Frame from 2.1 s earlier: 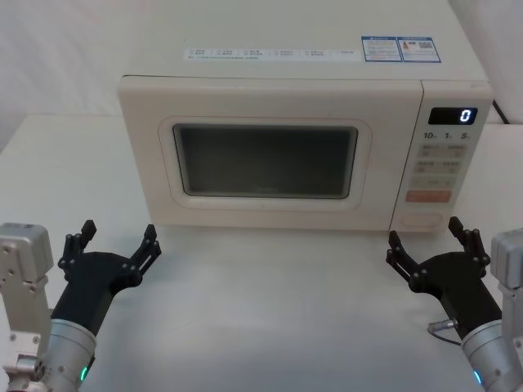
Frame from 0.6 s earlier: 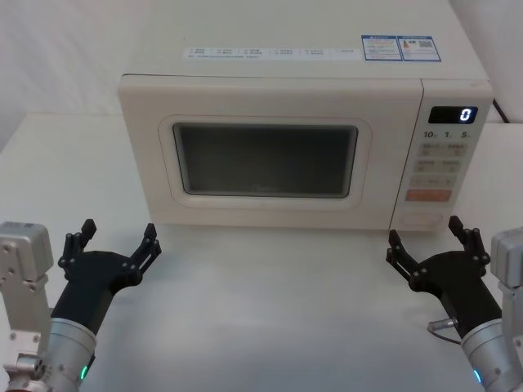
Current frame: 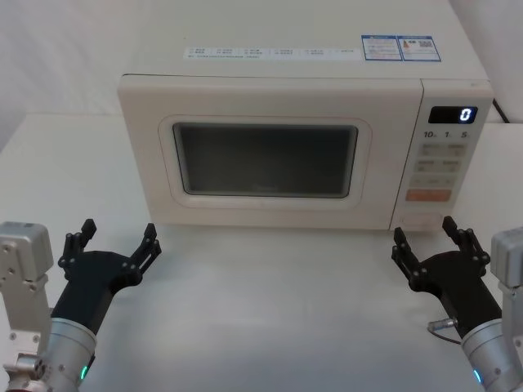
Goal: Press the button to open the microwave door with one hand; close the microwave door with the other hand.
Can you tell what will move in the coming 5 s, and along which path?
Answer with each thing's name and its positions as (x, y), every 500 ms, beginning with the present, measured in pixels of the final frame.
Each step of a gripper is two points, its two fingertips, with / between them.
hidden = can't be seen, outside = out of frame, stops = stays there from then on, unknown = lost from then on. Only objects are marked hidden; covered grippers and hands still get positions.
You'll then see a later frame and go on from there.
right gripper: (398, 229)/(447, 218) (412, 226)/(435, 221) (421, 227)/(430, 225) (426, 228)/(432, 227) (425, 233)/(431, 232) (423, 233)/(428, 232) (422, 229)/(427, 228) (422, 224)/(428, 223) (422, 220)/(427, 219) (420, 217)/(426, 216) (419, 215)/(425, 214)

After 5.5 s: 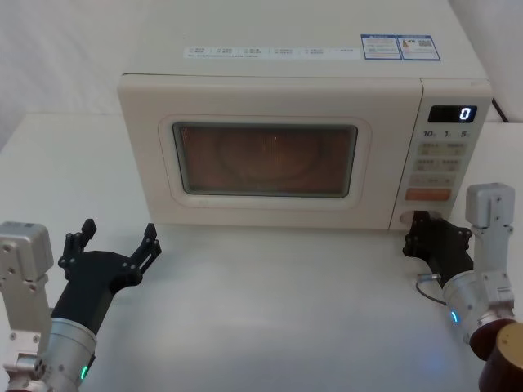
cream microwave door: (270, 152) (262, 187) (216, 217) (159, 239) stops
right gripper: (418, 212)/(424, 212) (419, 211)/(426, 210) (425, 215)/(431, 214) (435, 222)/(441, 221) (456, 223)/(464, 222) (465, 223)/(488, 219) (454, 229)/(501, 219) (449, 232)/(506, 219) stops

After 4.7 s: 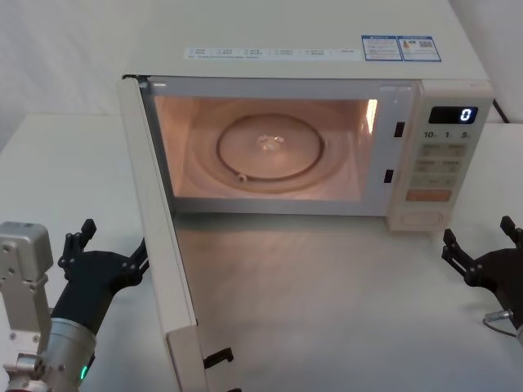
left gripper: (90, 221)/(150, 225) (90, 221)/(150, 225) (90, 221)/(150, 225) (94, 221)/(147, 225) (99, 221)/(142, 224) (107, 221)/(134, 223) (110, 220)/(128, 221) (113, 219)/(122, 220) (115, 213)/(121, 215) (116, 204)/(122, 206) (120, 193)/(126, 196)

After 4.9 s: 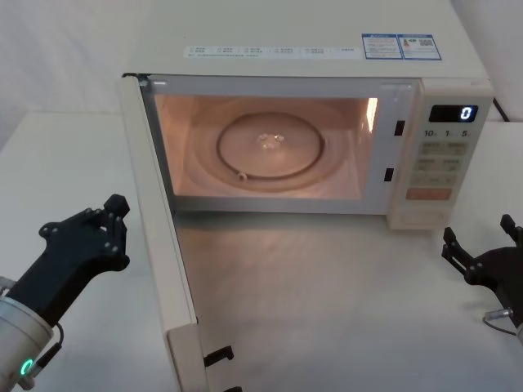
cream microwave door: (162, 239) (182, 243) (220, 233) (248, 200) (270, 160) (270, 167) (270, 158) (270, 155) stops
left gripper: (117, 197)/(123, 199) (135, 183)/(142, 186) (174, 179)/(181, 181) (212, 157)/(218, 160) (242, 124)/(248, 127) (244, 118)/(250, 120) (246, 118)/(252, 120) (245, 109)/(250, 111) (244, 106)/(250, 107) (242, 107)/(248, 109) (236, 102)/(242, 104)

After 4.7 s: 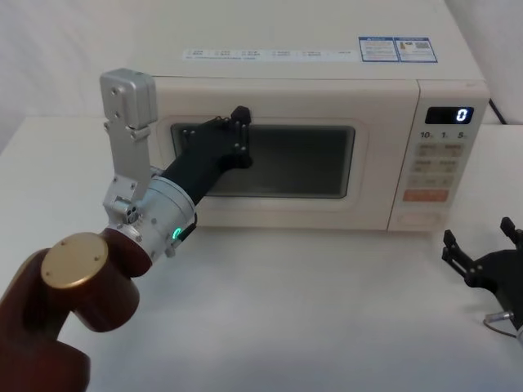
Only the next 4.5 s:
left gripper: (241, 108)/(247, 109) (233, 99)/(239, 100) (219, 115)/(229, 118) (159, 138)/(194, 151) (147, 175)/(201, 184) (141, 213)/(194, 221) stops

